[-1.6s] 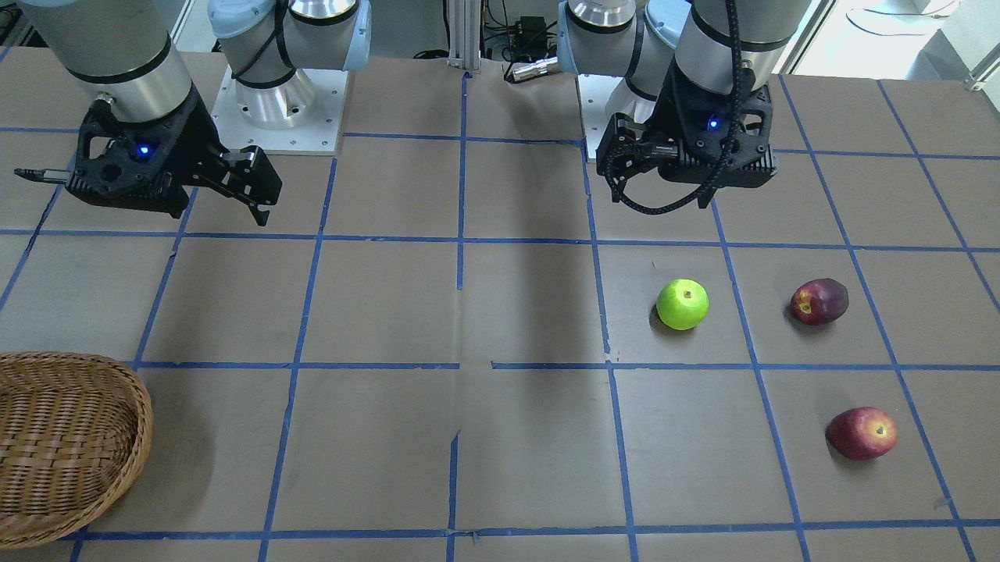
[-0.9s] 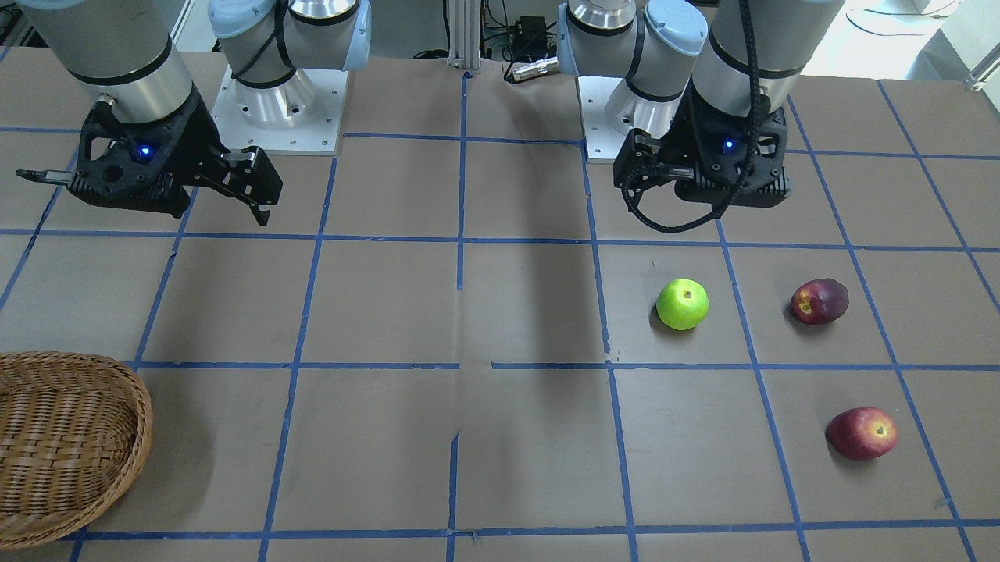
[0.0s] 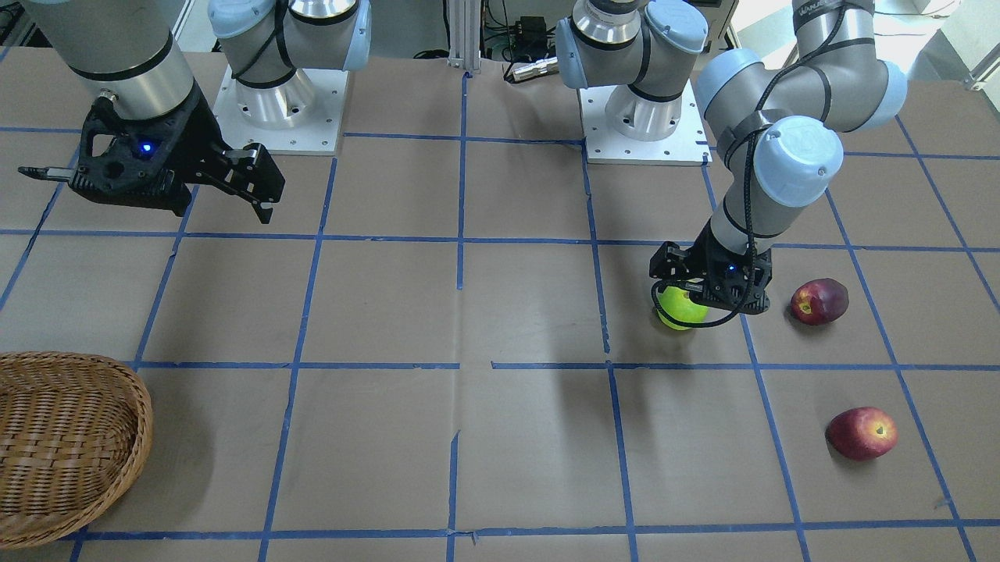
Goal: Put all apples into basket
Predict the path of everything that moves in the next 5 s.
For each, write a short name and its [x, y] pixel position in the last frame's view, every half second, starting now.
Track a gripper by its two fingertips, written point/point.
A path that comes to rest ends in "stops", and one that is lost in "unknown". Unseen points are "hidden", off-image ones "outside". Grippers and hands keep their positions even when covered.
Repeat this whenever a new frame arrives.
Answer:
green apple: [681, 304] [681, 308] [681, 311] [677, 315] [621, 329] [530, 336] [456, 342] stops
robot's left gripper: [720, 298]/[662, 288] [714, 302]/[661, 290] [707, 304]/[657, 293] [704, 311]/[660, 305] [635, 320]/[588, 326] [509, 322]/[466, 338] [478, 328]/[434, 344] [550, 330]/[494, 340] [709, 304]/[648, 298] [798, 285]/[743, 262] [843, 291]/[797, 256]
robot's right gripper: [266, 218]/[189, 211] [266, 219]/[189, 212] [264, 225]/[186, 218] [263, 233]/[185, 226] [263, 235]/[186, 228] [261, 243]/[184, 236] [266, 264]/[192, 258] [269, 276]/[196, 269] [350, 304]/[282, 299] [437, 322]/[375, 318] [472, 333]/[415, 332]

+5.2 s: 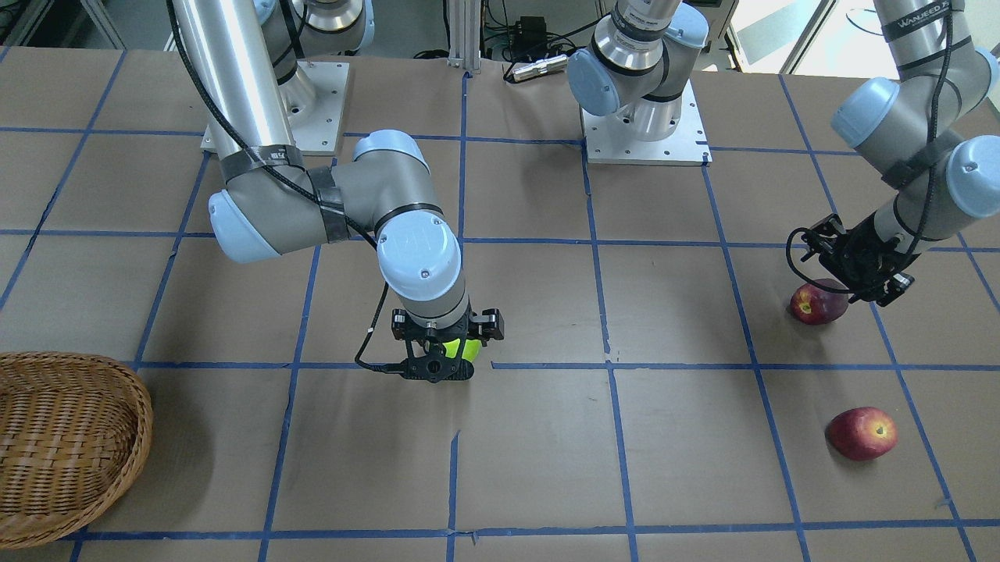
green apple: [453, 342] [453, 342] [359, 333] [246, 322] [133, 311] hidden hidden hidden hidden hidden hidden
dark purple apple: [819, 301] [819, 301] [808, 304] [796, 307] [784, 310] [680, 324] [576, 337] [504, 347] [464, 353] stops
robot's left gripper: [848, 298]/[805, 260] [849, 311]/[809, 272] [837, 321]/[802, 285] [832, 321]/[797, 294] [799, 319]/[757, 299] [704, 320]/[660, 312] [582, 331]/[537, 335] [492, 338]/[449, 347] [494, 348]/[441, 359] [586, 361]/[529, 365] [765, 352]/[705, 346]
robot's right gripper: [480, 338]/[424, 337] [481, 343]/[426, 342] [471, 343]/[423, 341] [390, 323]/[335, 316] [182, 313]/[118, 304] [32, 353]/outside outside outside outside outside [84, 338]/[2, 346]

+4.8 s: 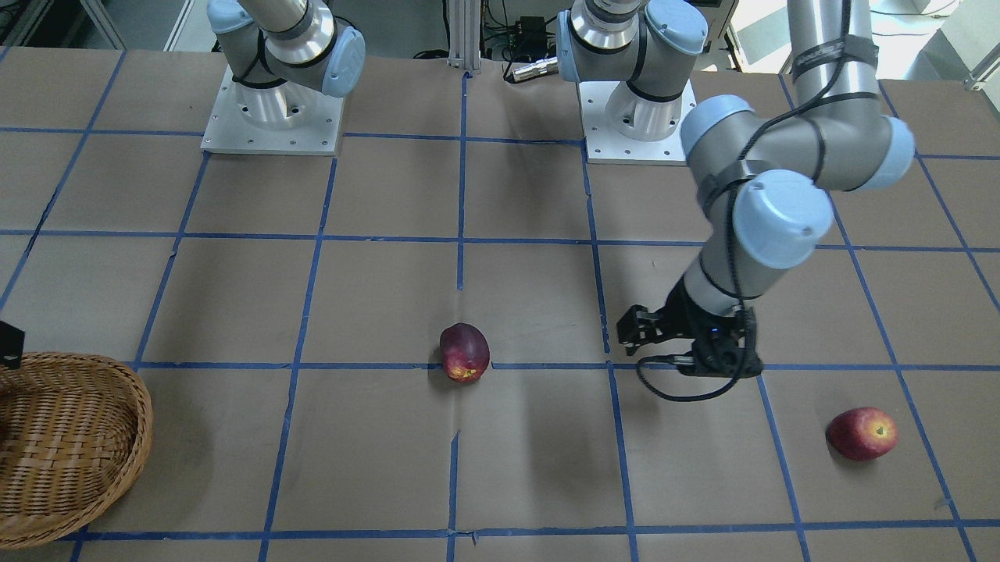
dark purple apple: [464, 353] [464, 353] [464, 353] [464, 353] [464, 353] [399, 347] [297, 338] [195, 330] [116, 370] [36, 411] [15, 424]
red apple: [861, 432] [861, 432] [861, 432] [861, 432] [862, 428] [796, 409] [692, 383] [588, 357] [528, 353] [467, 349] [448, 348]
robot's left gripper: [692, 353]/[632, 351] [861, 370]/[800, 360] [917, 418]/[855, 405] [897, 434]/[840, 420] [889, 435]/[838, 423] [848, 390]/[804, 383] [744, 358]/[700, 356] [606, 345]/[563, 354] [499, 321]/[461, 342] [474, 328]/[432, 352] [531, 324]/[477, 343]
robot's right gripper: [17, 360]/outside [211, 319]/[138, 328] [397, 299]/[331, 310] [469, 324]/[410, 335] [489, 338]/[434, 348] [491, 353]/[438, 363] [448, 352]/[400, 356] [234, 346]/[180, 338] [64, 389]/[10, 378] [34, 435]/outside [40, 439]/outside

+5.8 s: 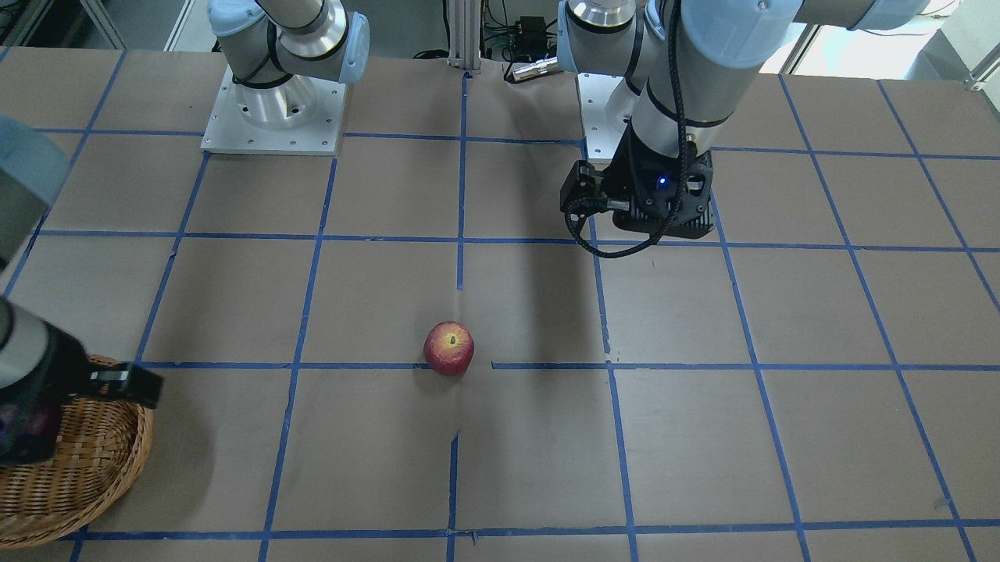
red apple: [448, 348] [448, 348] [448, 348] [439, 352] [426, 358] [413, 364] [292, 383] [138, 406] [53, 421] [58, 428] [62, 434]
robot's left gripper: [646, 241]/[576, 233] [663, 227]/[590, 216] [669, 229]/[594, 219] [673, 226]/[597, 216] [674, 223]/[597, 212] [675, 222]/[598, 211] [677, 219]/[600, 208] [678, 214]/[600, 203] stops
robot's right gripper: [150, 400]/[74, 396] [374, 371]/[307, 365] [463, 352]/[404, 345] [472, 350]/[416, 344] [475, 351]/[422, 345] [455, 356]/[407, 349] [325, 370]/[271, 354] [129, 396]/[69, 385] [82, 431]/[23, 422] [90, 432]/[33, 423] [89, 422]/[21, 411]

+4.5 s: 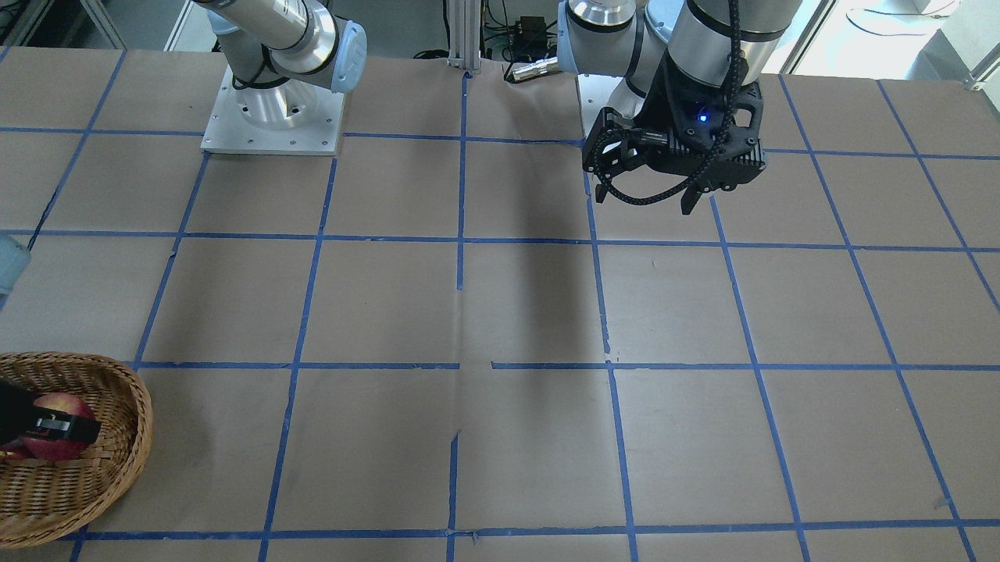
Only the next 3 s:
robot's right gripper: [90, 432]/[33, 423] [89, 422]/[21, 410] [149, 334]/[70, 329] [249, 232]/[171, 228] [252, 207]/[173, 202] stops

